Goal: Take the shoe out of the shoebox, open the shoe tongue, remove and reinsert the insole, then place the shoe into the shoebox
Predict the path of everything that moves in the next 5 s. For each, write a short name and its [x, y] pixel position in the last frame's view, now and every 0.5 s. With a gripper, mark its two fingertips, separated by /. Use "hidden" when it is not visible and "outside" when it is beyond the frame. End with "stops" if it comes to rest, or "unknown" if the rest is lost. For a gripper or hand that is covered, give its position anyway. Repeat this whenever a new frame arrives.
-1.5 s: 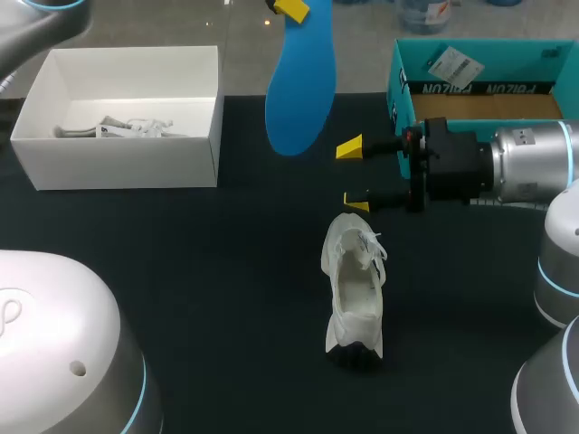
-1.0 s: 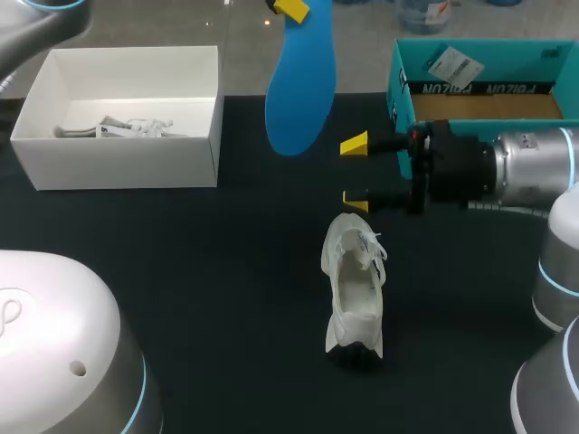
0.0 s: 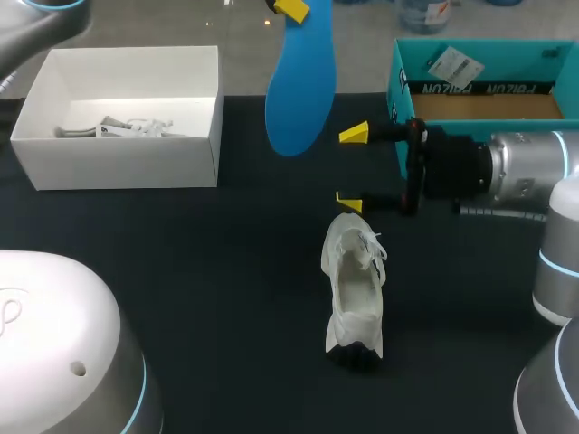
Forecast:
blue and black insole: [302, 71] [288, 92] [273, 114] [259, 136] [258, 138] [256, 149] [253, 176] [284, 180] [303, 165] [321, 175] [323, 170]
robot's left gripper: [304, 18]/[304, 17] [298, 19]/[298, 18] [263, 83]/[262, 84] [252, 120]/[252, 122] [251, 122]/[251, 124] [232, 132]/[231, 135] [233, 173]/[233, 176] [277, 178]/[276, 182] [295, 155]/[295, 159] [315, 172]/[314, 176] [317, 172]/[316, 175]
robot's right gripper: [339, 141]/[337, 194] [339, 140]/[337, 193] [339, 140]/[336, 193] [338, 140]/[336, 193] [338, 140]/[336, 193] [338, 140]/[336, 193] [338, 140]/[336, 193] [338, 140]/[336, 193] [338, 140]/[336, 193] [338, 140]/[336, 193] [338, 157]/[337, 177]

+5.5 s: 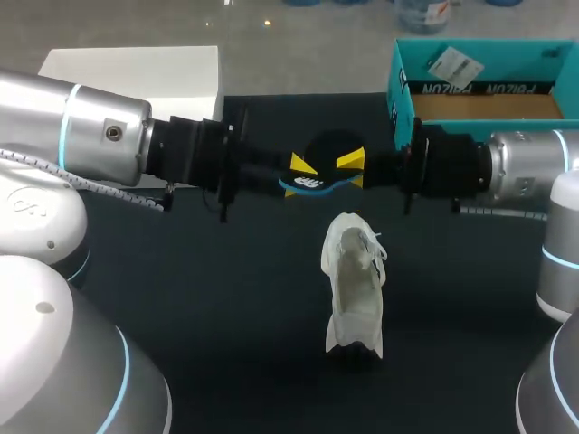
blue and black insole: [324, 163] [321, 178] [318, 193] [316, 204] [316, 206] [315, 209] stops
robot's left gripper: [314, 177]/[312, 184] [275, 122]/[258, 175] [281, 105]/[245, 161] [286, 106]/[241, 156] [308, 106]/[257, 149] [331, 103]/[273, 135] [333, 103]/[273, 132] [334, 102]/[274, 131] [334, 102]/[274, 131] [299, 66]/[247, 106] [243, 88]/[209, 140]
robot's right gripper: [336, 166]/[336, 169] [337, 166]/[337, 169] [333, 178]/[333, 180] [330, 188]/[330, 191] stops

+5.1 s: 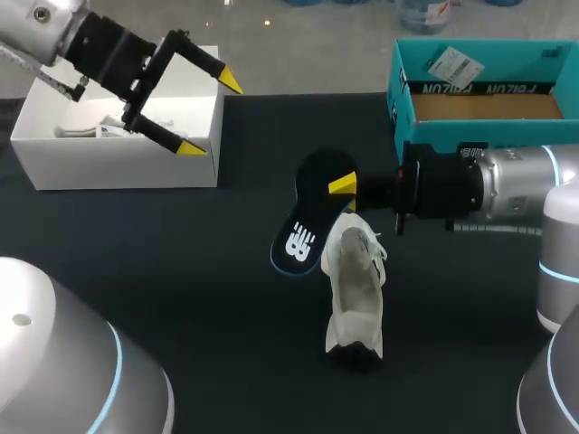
blue and black insole: [313, 212] [313, 212] [313, 212] [313, 212] [313, 212] [313, 211] [309, 212] [299, 219] [288, 225] [282, 229] [280, 230]
robot's left gripper: [238, 95]/[207, 149] [235, 103]/[222, 163] [230, 116]/[222, 175] [279, 142]/[265, 196] [310, 155]/[295, 206] [321, 169]/[313, 197] [320, 185]/[319, 189] [295, 192]/[293, 196] [279, 204]/[278, 207] stops
robot's right gripper: [329, 191]/[329, 194] [329, 191]/[329, 194] [329, 192]/[329, 194] [329, 192]/[329, 194] [329, 192]/[329, 194] [329, 192]/[329, 194] [329, 190]/[329, 194] [337, 153]/[347, 192] [345, 118]/[378, 159] [342, 125]/[388, 155] [373, 129]/[420, 141]

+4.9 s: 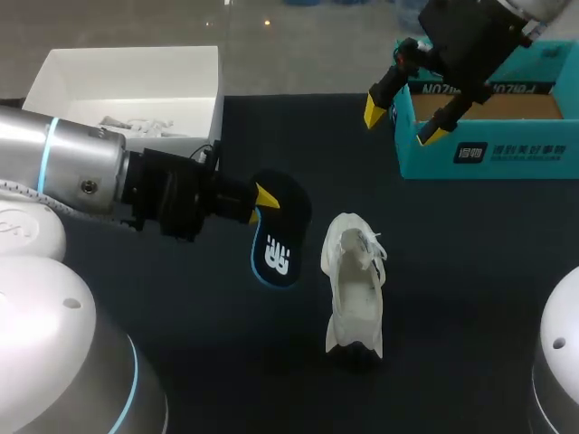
blue and black insole: [280, 230] [280, 230] [280, 230] [280, 230] [280, 230] [280, 231] [281, 262] [296, 308] [314, 317] [333, 316] [351, 315]
robot's left gripper: [277, 206]/[276, 210] [277, 206]/[276, 210] [277, 206]/[275, 210] [277, 206]/[275, 210] [277, 206]/[275, 210] [277, 206]/[275, 210] [282, 235]/[280, 238] [298, 286]/[296, 290] [319, 305]/[316, 309] [339, 297]/[336, 300] [347, 301]/[345, 304]
robot's right gripper: [369, 126]/[417, 141] [389, 156]/[433, 159] [410, 168]/[452, 164] [424, 163]/[470, 160] stops

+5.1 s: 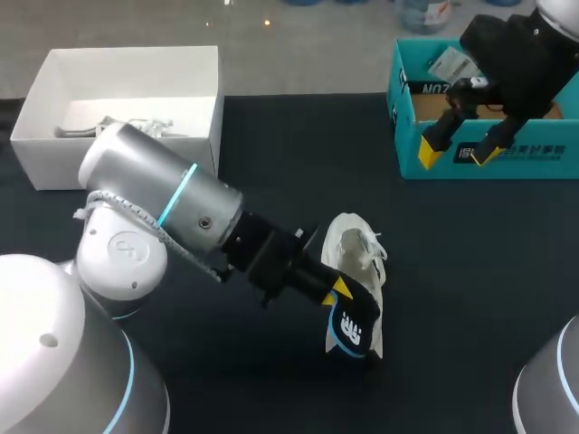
blue and black insole: [355, 315] [359, 322] [364, 323] [367, 317] [364, 314] [362, 300] [361, 293] [361, 293] [360, 290] [358, 283] [357, 281]
robot's left gripper: [350, 298]/[348, 302] [355, 306]/[353, 309] [360, 306]/[358, 309] [363, 299]/[360, 302] [359, 299]/[357, 302] [358, 286]/[356, 289] [358, 277]/[354, 281] [366, 272]/[350, 289] [358, 289]/[356, 291] [350, 288]/[348, 290] [353, 281]/[352, 283]

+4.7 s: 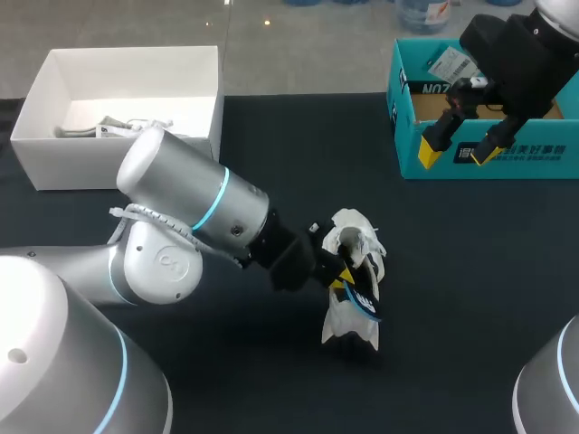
blue and black insole: [357, 280] [357, 282] [357, 280] [356, 277] [356, 273] [356, 274] [354, 270] stops
robot's left gripper: [352, 282]/[350, 284] [358, 274]/[348, 285] [364, 281]/[352, 293] [352, 281]/[351, 283] [357, 272]/[348, 281] [358, 288]/[353, 293] [350, 280]/[348, 281] [358, 270]/[346, 282] [353, 288]/[351, 290] [347, 284]/[346, 285] [354, 270]/[337, 282]

